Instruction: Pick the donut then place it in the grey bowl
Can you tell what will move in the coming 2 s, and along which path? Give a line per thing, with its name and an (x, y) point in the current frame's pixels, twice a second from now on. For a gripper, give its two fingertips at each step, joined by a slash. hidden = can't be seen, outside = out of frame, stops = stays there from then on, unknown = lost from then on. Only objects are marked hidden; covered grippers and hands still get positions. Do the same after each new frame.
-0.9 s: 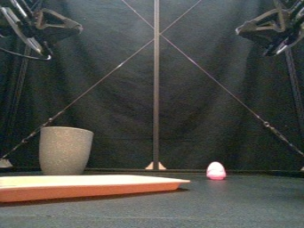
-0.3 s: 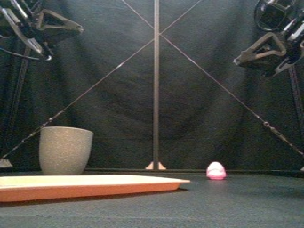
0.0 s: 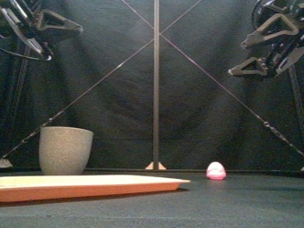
left gripper: (83, 29)/(82, 31) (83, 30)/(82, 32) (82, 33)/(81, 36) (82, 35)/(81, 38) (82, 37)/(81, 40)
right gripper: (242, 45)/(229, 72) (263, 66)/(243, 91) (302, 109)/(291, 126) outside outside

